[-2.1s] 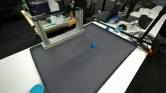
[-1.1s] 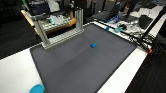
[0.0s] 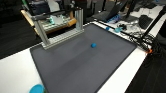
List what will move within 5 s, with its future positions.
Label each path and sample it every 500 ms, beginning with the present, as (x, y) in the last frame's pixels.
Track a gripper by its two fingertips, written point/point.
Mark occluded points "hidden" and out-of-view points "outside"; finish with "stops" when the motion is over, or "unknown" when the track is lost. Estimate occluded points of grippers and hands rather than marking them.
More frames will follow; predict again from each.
gripper: outside outside outside (68, 4)/(76, 3) (67, 7)/(75, 5) (68, 7)/(73, 6) (65, 5)/(73, 5) (68, 4)/(73, 4) (67, 5)/(73, 5) (68, 5)/(73, 5) (67, 7)/(72, 7)

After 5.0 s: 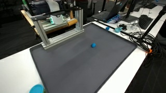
wooden hand roller: (72, 19) (72, 19) (72, 19) (72, 19) (72, 19) (72, 19) (72, 19) (79, 20) (86, 25) (89, 27) (98, 31)
gripper: (67, 7)/(72, 7) (67, 7)/(72, 6) (66, 7)/(73, 5) (68, 7)/(72, 6) (68, 7)/(72, 6) (68, 7)/(72, 6) (68, 7)/(72, 6) (74, 1)/(79, 1) (82, 11)/(86, 10) (86, 12)/(90, 11) (97, 18)/(102, 17)

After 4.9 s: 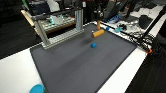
wooden hand roller: (98, 30) (97, 36) (96, 39) (95, 40) (94, 41) (94, 42) (93, 43) (94, 44) (94, 42) stops
gripper: (97, 16)/(102, 15) (96, 24)/(101, 23) (94, 28)/(99, 26) (94, 29)/(98, 28) (93, 30)/(97, 29) (92, 32)/(96, 31) (91, 32)/(96, 31) (92, 33)/(97, 32) (92, 31)/(96, 30) (90, 30)/(95, 29) (90, 31)/(95, 30)

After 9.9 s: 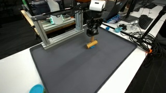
wooden hand roller: (92, 42) (91, 42) (91, 42) (90, 42) (89, 41) (88, 41) (91, 43) (94, 45) (96, 40) (94, 26) (93, 27)
gripper: (91, 33)/(95, 31) (91, 32)/(95, 31) (90, 32)/(94, 31) (89, 32)/(94, 31) (88, 32)/(93, 31) (88, 32)/(92, 31) (91, 34)/(96, 33) (93, 34)/(97, 33) (97, 29)/(101, 28) (95, 13)/(98, 11) (93, 17)/(95, 15)

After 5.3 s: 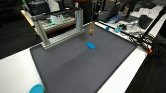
wooden hand roller: (92, 29) (93, 24) (94, 24) (94, 28) (91, 35) (90, 41) (90, 42) (90, 42) (91, 41) (92, 40) (93, 39)
gripper: (95, 17)/(96, 15) (97, 10)/(95, 8) (96, 11)/(94, 9) (97, 15)/(94, 13) (92, 24)/(89, 22) (91, 32)/(89, 29) (91, 32)/(89, 30) (92, 33)/(90, 30) (93, 33)/(90, 30) (93, 33)/(90, 30) (95, 32)/(93, 29)

